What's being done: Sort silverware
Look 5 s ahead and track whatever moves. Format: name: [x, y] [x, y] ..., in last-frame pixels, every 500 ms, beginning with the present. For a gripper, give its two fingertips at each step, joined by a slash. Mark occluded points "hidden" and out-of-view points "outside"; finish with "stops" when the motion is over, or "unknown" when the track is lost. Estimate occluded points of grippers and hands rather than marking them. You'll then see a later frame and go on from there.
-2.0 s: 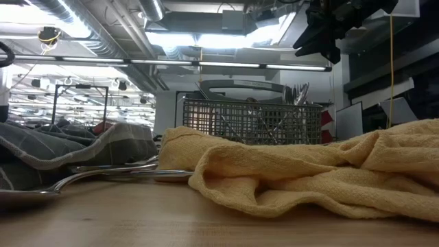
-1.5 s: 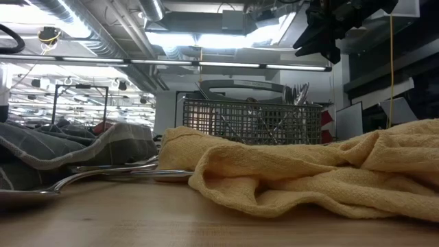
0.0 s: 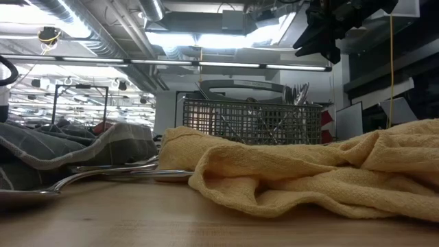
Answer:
silver table knife: hidden hidden hidden hidden hidden hidden [85, 64] [178, 53] [211, 59] [229, 88] [240, 104]
robot's left gripper: outside outside outside outside outside outside [103, 68]/[107, 66] [195, 49]/[197, 47] [213, 49]/[214, 48] [232, 81]/[234, 81] [235, 91]/[239, 90]

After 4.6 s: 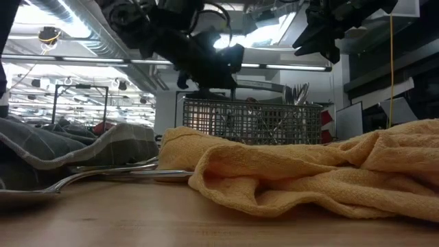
silver table knife: [232, 95] [242, 106] [249, 114] stops
robot's left gripper: [234, 87]/[236, 86] [234, 91]/[240, 90] [235, 64]/[242, 60] [217, 49]/[224, 42] [210, 65]/[216, 57] [209, 67]/[214, 60] [207, 69]/[212, 63] [207, 69]/[212, 63] [205, 71]/[211, 64] stops
robot's right gripper: [293, 47]/[295, 54] [294, 47]/[295, 54] [296, 39]/[297, 47] [322, 28]/[321, 39] [372, 48]/[373, 58] [420, 97]/[408, 105] [429, 168]/[416, 168] [410, 170]/[402, 169] [408, 170]/[405, 170] [411, 170]/[401, 169] [420, 189]/[413, 187]

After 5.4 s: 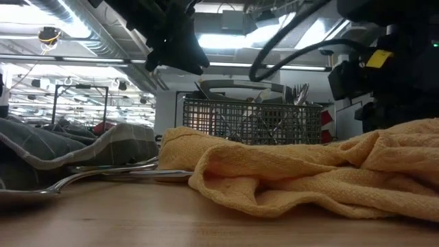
silver spoon: hidden hidden [359, 97] [307, 52] [280, 43] [274, 80] [277, 102] [274, 111] [270, 115] stops
robot's left gripper: [202, 73]/[208, 67] [202, 73]/[208, 67] [202, 73]/[208, 66] [198, 62]/[203, 55] [198, 62]/[204, 55] [198, 63]/[204, 56] [195, 66]/[201, 60] [179, 79]/[187, 70] [176, 76]/[186, 66] [180, 105]/[192, 97] [178, 149]/[191, 143]
robot's right gripper: [416, 184]/[409, 183] [397, 160]/[397, 159] [339, 103]/[339, 103] [293, 48]/[293, 48] [270, 37]/[271, 37] [268, 72]/[268, 72] [273, 85]/[274, 85] [270, 89]/[275, 89] [277, 79]/[281, 79] [277, 58]/[282, 59] [275, 54]/[278, 55]

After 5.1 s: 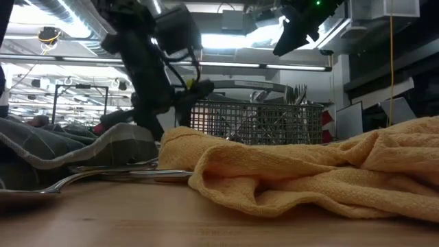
silver spoon: [148, 161] [148, 163] [149, 164] [154, 155] [176, 120] [198, 84] [224, 49] [249, 52] [269, 78] [276, 95] [280, 108]
robot's left gripper: [176, 157]/[189, 151] [180, 164]/[192, 158] [175, 165]/[186, 159] [173, 163]/[173, 163] [183, 162]/[183, 161] [186, 121]/[186, 121] [229, 43]/[229, 43] [243, 40]/[243, 40] [271, 64]/[271, 64] [273, 92]/[276, 92] [276, 89]/[282, 88]
robot's right gripper: [275, 54]/[278, 55] [275, 54]/[278, 55] [275, 54]/[278, 55] [275, 54]/[278, 55] [275, 54]/[278, 55] [277, 56]/[280, 57] [280, 56]/[283, 57] [285, 42]/[289, 44] [286, 41]/[289, 43] [286, 40]/[288, 44] [311, 49]/[311, 56]

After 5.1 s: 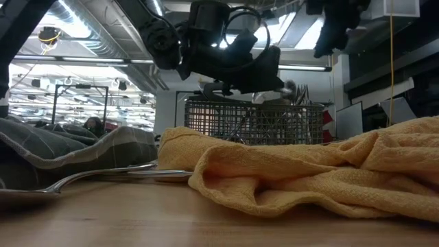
yellow towel: [309, 172] [309, 172] [309, 172] [309, 172] [309, 172] [309, 172] [309, 172] [309, 172] [309, 171] [310, 169] [316, 158]
robot's left gripper: [277, 87]/[283, 85] [275, 75]/[281, 71] [254, 64]/[259, 61] [219, 56]/[223, 53] [218, 56]/[221, 52] [217, 56]/[220, 53] [216, 57]/[219, 54] [216, 57]/[219, 54] [216, 57]/[219, 53] [216, 57]/[220, 53] [213, 53]/[217, 49]
robot's right gripper: [317, 50]/[316, 57] [331, 42]/[323, 50] [346, 61]/[327, 63] [396, 118]/[372, 122] [416, 152]/[389, 157] outside/[410, 183] [425, 182]/[418, 184] [427, 178]/[419, 179] [437, 169]/[426, 171] outside/[434, 141] [391, 108]/[383, 110]

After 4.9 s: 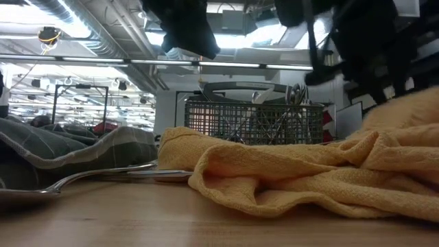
silver table knife: hidden [313, 65] [258, 45] [216, 42] [213, 62] [210, 87] [213, 102] [216, 106] stops
robot's left gripper: [215, 57]/[219, 53] [193, 25]/[196, 19] [170, 12]/[172, 5] outside outside outside [154, 18]/[157, 11] [148, 43]/[153, 36] [174, 61]/[179, 53] [143, 84]/[142, 72] [138, 66]/[117, 60]
robot's right gripper: [403, 115]/[395, 117] [345, 85]/[338, 85] [267, 54]/[264, 53] [209, 42]/[210, 42] [210, 57]/[212, 58] [206, 85]/[208, 85] [212, 97]/[215, 98] [214, 98]/[220, 99] [225, 79]/[229, 80] [232, 68]/[235, 68] [231, 59]/[233, 62]

